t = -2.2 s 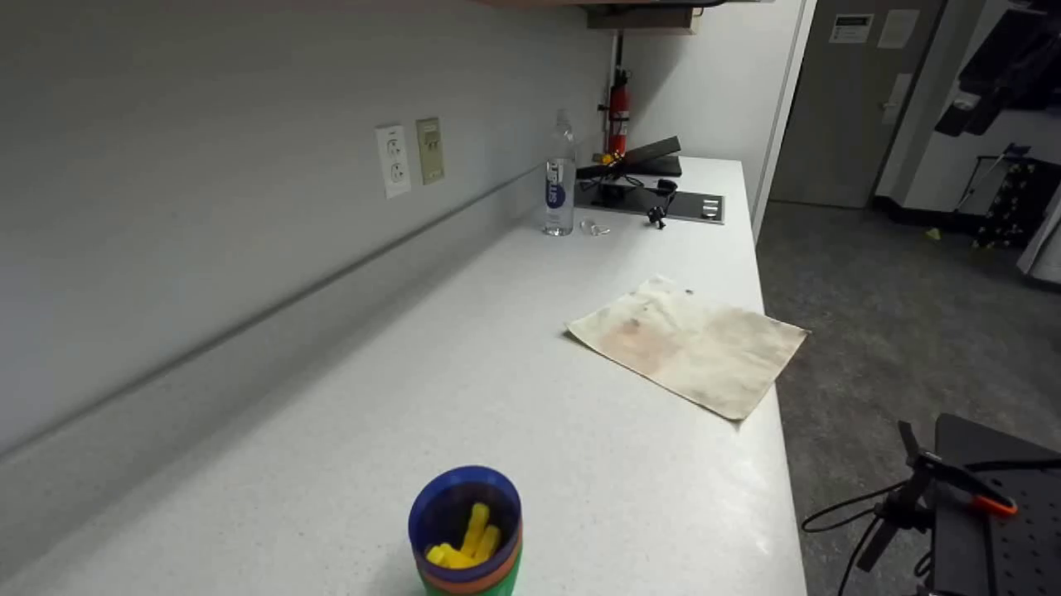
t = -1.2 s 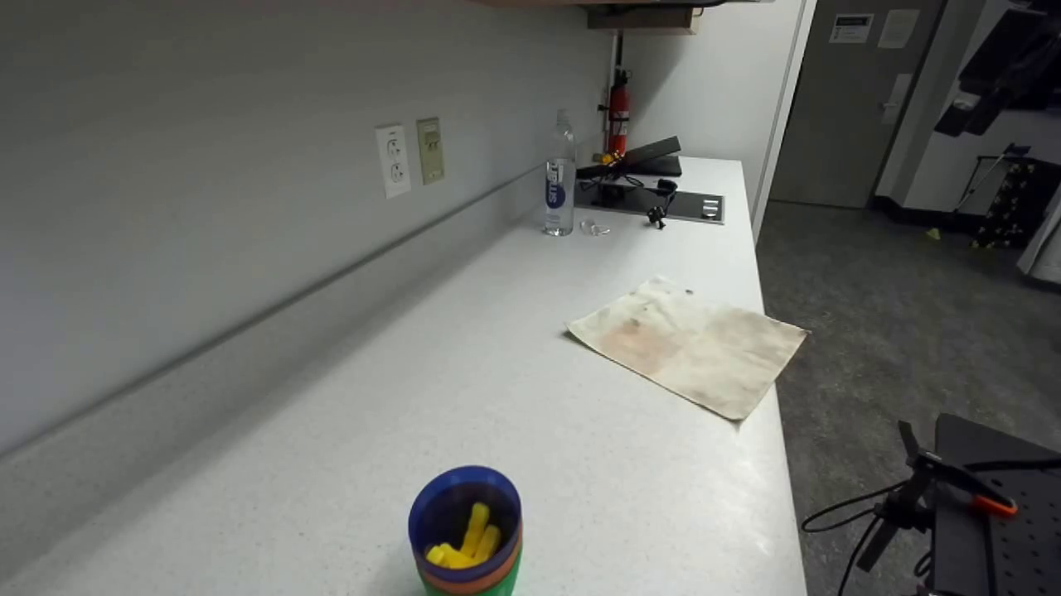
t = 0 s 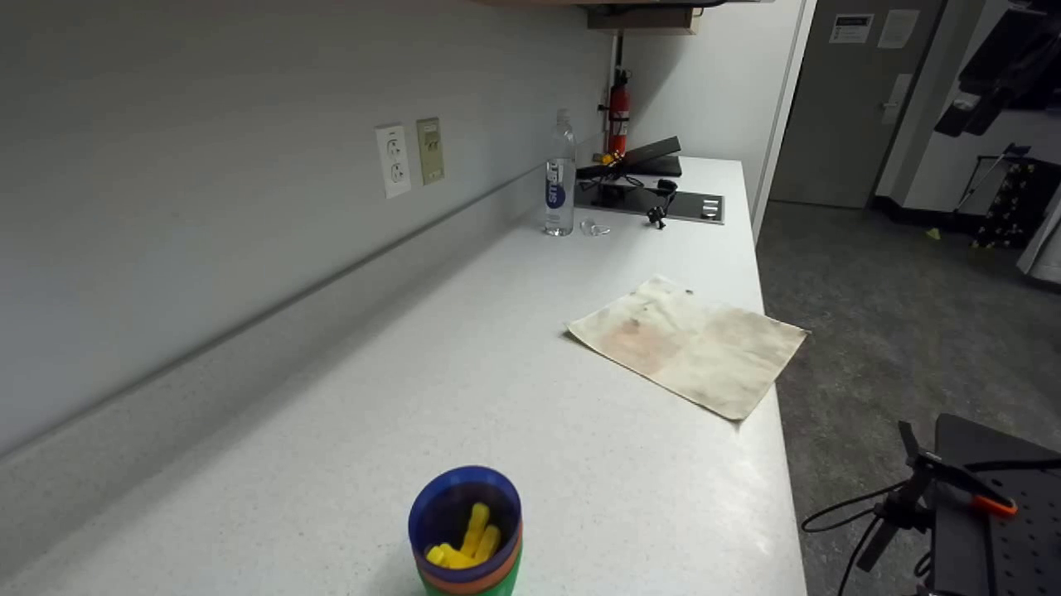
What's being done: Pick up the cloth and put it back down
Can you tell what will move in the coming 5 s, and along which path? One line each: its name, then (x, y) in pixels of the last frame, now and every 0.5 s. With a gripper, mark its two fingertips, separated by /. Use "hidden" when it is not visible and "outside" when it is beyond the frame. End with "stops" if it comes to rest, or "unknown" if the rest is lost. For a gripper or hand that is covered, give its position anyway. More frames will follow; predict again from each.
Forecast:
gripper: (972, 131)/(947, 133) (972, 131)/(947, 133) (972, 131)/(947, 133) (972, 131)/(947, 133) (972, 131)/(947, 133) (928, 185)/(899, 191) (888, 234)/(854, 243) (889, 240)/(854, 249) (888, 271)/(840, 273) (873, 304)/(817, 298) (873, 303)/(816, 297)

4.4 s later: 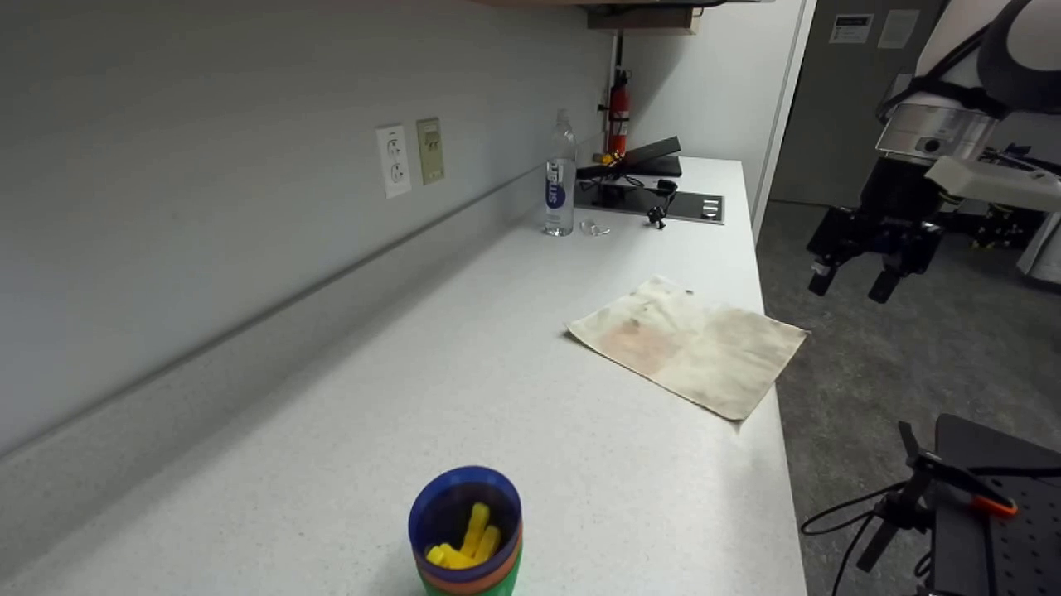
gripper: (875, 299)/(819, 293) (873, 303)/(817, 297) (873, 310)/(817, 304) (856, 331)/(796, 318) (824, 345)/(765, 328) (818, 363)/(758, 343) (816, 369)/(757, 342) (804, 374)/(749, 346) (785, 370)/(734, 342) (781, 376)/(731, 350) (781, 376)/(732, 351)

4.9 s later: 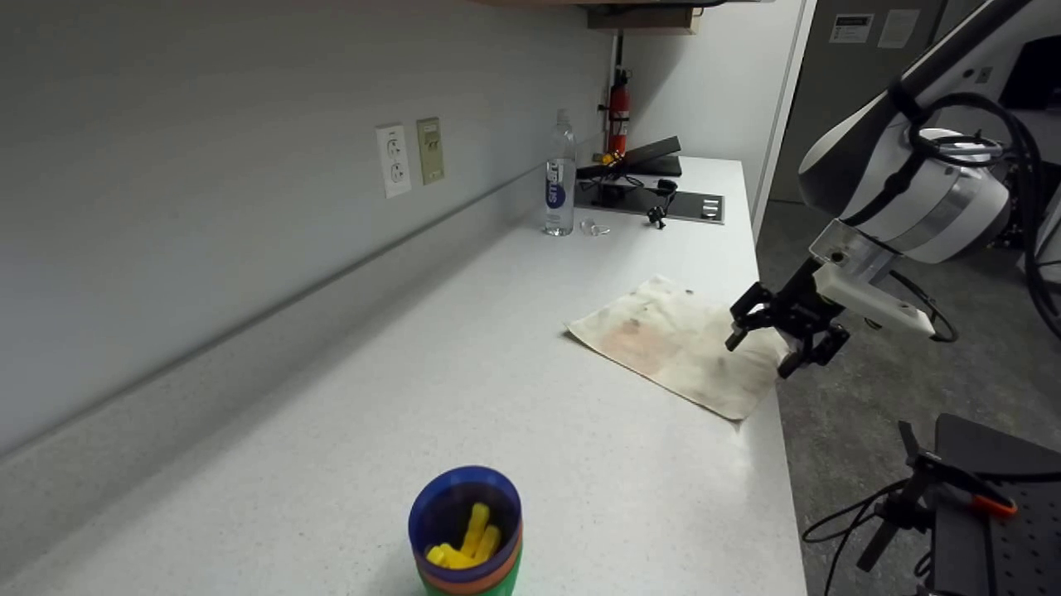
stained beige cloth: (688, 344) (690, 344) (693, 344) (695, 344) (698, 344) (700, 343) (719, 349) (742, 343) (764, 345) (781, 350) (769, 342)
gripper: (781, 376)/(732, 351) (775, 377)/(746, 363) (771, 360)/(769, 359) (760, 354)/(758, 354) (750, 349)/(749, 349) (760, 347)/(759, 347) (790, 326)/(789, 326) (795, 281)/(794, 281) (814, 285)/(812, 285) (836, 285)/(835, 286) (779, 272)/(778, 272)

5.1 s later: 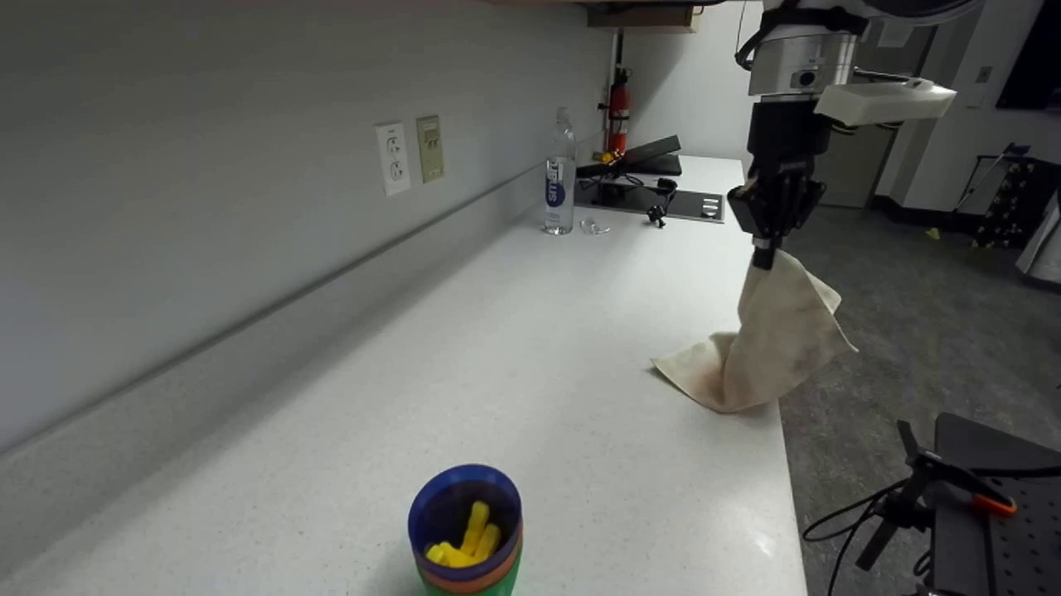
stained beige cloth: (764, 339) (729, 323) (695, 306) (720, 318) (728, 321) (728, 321) (723, 324) (702, 336) (681, 353) (679, 358) (678, 363)
gripper: (767, 267)/(766, 268) (713, 242)/(712, 242) (691, 231)/(690, 231) (722, 247)/(721, 247) (734, 247)/(733, 247) (734, 246)/(733, 246) (734, 251)/(733, 251) (700, 258)/(699, 259) (684, 291)/(683, 292) (724, 323)/(723, 323) (696, 361)/(695, 361)

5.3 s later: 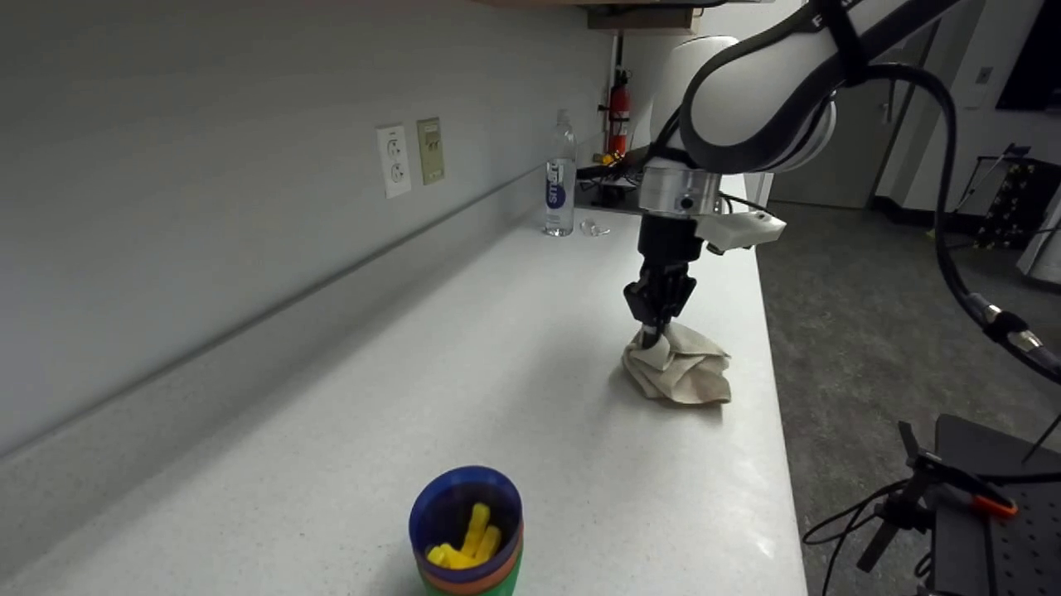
gripper: (654, 348)/(653, 348) (664, 335)/(663, 335) (690, 350)/(690, 350) (702, 359)/(702, 360) (693, 353)/(687, 357) (703, 338)/(680, 356) (711, 301)/(683, 326) (719, 280)/(693, 305) (715, 226)/(692, 244) (719, 189)/(698, 199) (725, 185)/(704, 194)

